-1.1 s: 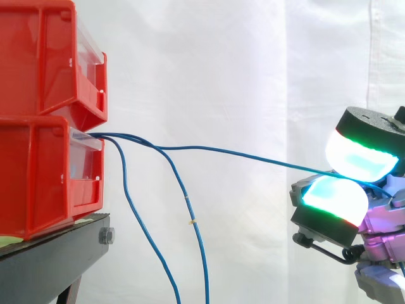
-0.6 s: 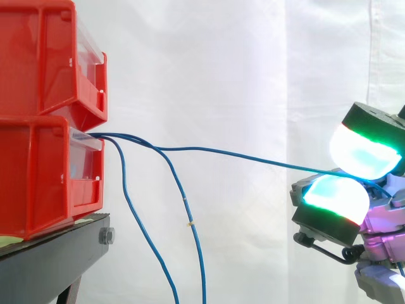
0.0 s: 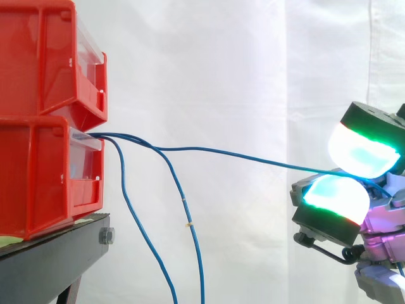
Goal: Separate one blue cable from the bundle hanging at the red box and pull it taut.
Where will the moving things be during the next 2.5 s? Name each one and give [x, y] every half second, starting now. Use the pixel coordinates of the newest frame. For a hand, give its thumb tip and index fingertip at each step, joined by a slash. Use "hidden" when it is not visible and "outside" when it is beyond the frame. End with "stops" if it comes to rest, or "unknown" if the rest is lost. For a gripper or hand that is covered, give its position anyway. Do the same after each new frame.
robot hand with glowing fingertips: [357, 177]/[346, 177] [358, 169]/[347, 179] [360, 181]/[348, 178] [355, 178]/[348, 178] [348, 178]/[349, 179] [349, 179]/[349, 179]

